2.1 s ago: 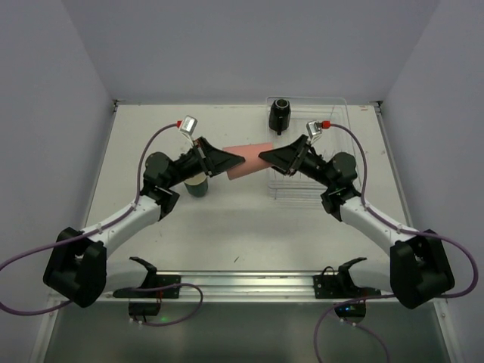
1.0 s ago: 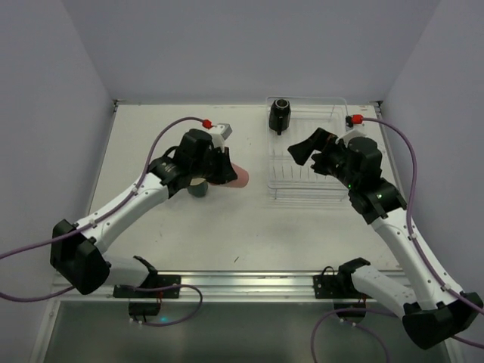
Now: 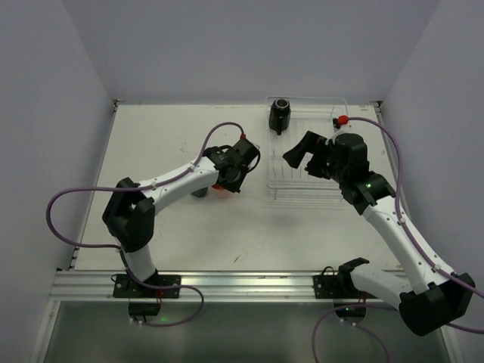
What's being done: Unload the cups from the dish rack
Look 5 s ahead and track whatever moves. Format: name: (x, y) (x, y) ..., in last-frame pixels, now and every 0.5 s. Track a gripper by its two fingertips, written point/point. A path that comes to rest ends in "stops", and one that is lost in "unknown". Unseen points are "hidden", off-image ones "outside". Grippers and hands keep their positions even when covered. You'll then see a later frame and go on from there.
black mug: (280, 116) (280, 116) (280, 116) (280, 116) (280, 116) (280, 116) (280, 116) (280, 116) (282, 117) (296, 107) (301, 131)
robot's left gripper: (230, 187)/(231, 188) (228, 186)/(231, 188) (218, 166)/(231, 172) (188, 151)/(210, 156) (205, 161)/(225, 167) (209, 160)/(227, 167) (207, 160)/(227, 167) (207, 161)/(227, 168) (210, 162)/(230, 170) (218, 160)/(237, 166) (251, 171)/(262, 176)
robot's right gripper: (285, 155)/(308, 162) (285, 155)/(307, 163) (283, 148)/(306, 155) (276, 108)/(303, 110) (274, 112)/(298, 111) (270, 109)/(293, 107) (270, 111)/(292, 109) (270, 111)/(290, 109) (275, 113)/(295, 112) (291, 92)/(315, 95) (303, 121)/(320, 131)

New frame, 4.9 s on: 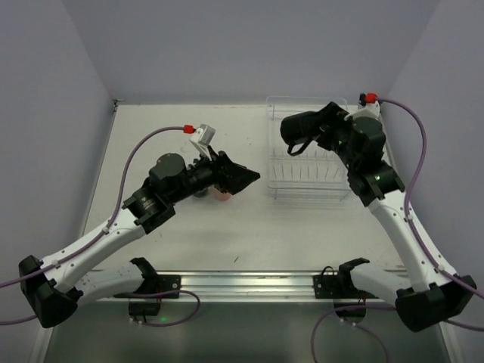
black mug: (301, 129) (299, 146) (297, 151) (295, 150) (293, 149) (295, 150) (295, 147) (298, 141) (295, 141) (296, 146) (298, 151)
robot's left gripper: (247, 168)/(259, 174) (272, 182)/(274, 181) (277, 181)/(277, 178) (282, 176)/(282, 173) (289, 172)/(288, 168) (290, 166)/(288, 162) (294, 166)/(293, 165) (306, 161)/(306, 160) (309, 170)/(309, 168) (298, 169)/(301, 171) (296, 170)/(299, 172)
robot's right gripper: (302, 117)/(321, 127) (304, 137)/(316, 145) (303, 141)/(312, 148) (301, 141)/(307, 146) (300, 142)/(303, 143) (303, 149)/(304, 148) (302, 145)/(302, 146) (305, 135)/(307, 137) (302, 137)/(306, 139) (299, 145)/(303, 147) (304, 151)/(310, 151)

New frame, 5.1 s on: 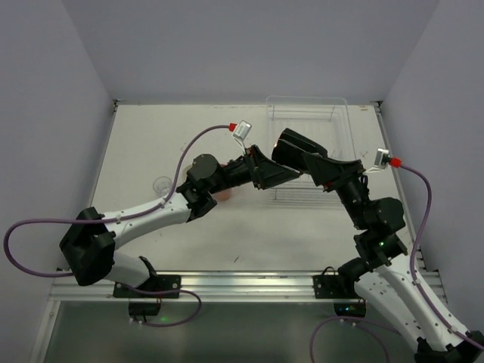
black mug: (299, 152) (298, 151) (297, 151) (297, 149) (299, 147) (300, 149) (295, 152) (267, 139) (214, 126) (190, 132) (184, 137)
robot's left gripper: (295, 171)/(298, 173) (292, 170)/(293, 171) (292, 173)/(293, 174) (294, 174)/(294, 175) (296, 171)/(296, 172) (295, 172)/(295, 173) (291, 176)/(292, 177) (264, 160)/(265, 160) (211, 147)/(214, 147) (189, 150)/(193, 150) (181, 157)/(185, 157)
robot's right gripper: (305, 152)/(311, 152) (303, 152)/(309, 151) (302, 149)/(308, 150) (301, 147)/(308, 149) (304, 144)/(310, 146) (303, 146)/(312, 146) (310, 153)/(322, 151) (322, 156)/(335, 156) (321, 157)/(336, 159) stops

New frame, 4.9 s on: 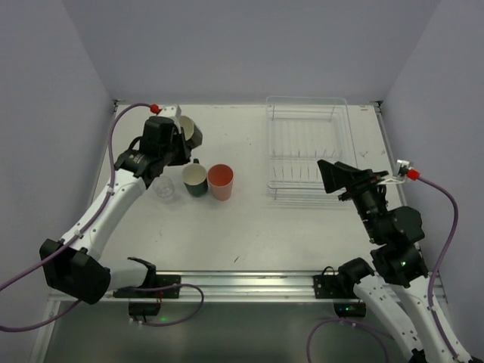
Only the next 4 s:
black mug: (186, 134) (176, 148) (187, 155) (189, 159) (190, 165) (191, 168) stops
robot's left gripper: (185, 153)/(189, 153) (175, 168)/(179, 168) (184, 174)/(188, 174) (184, 178)/(188, 178) (184, 185)/(188, 185) (186, 185)/(190, 185) (188, 185)/(191, 185) (188, 184)/(192, 184) (180, 181)/(195, 182)

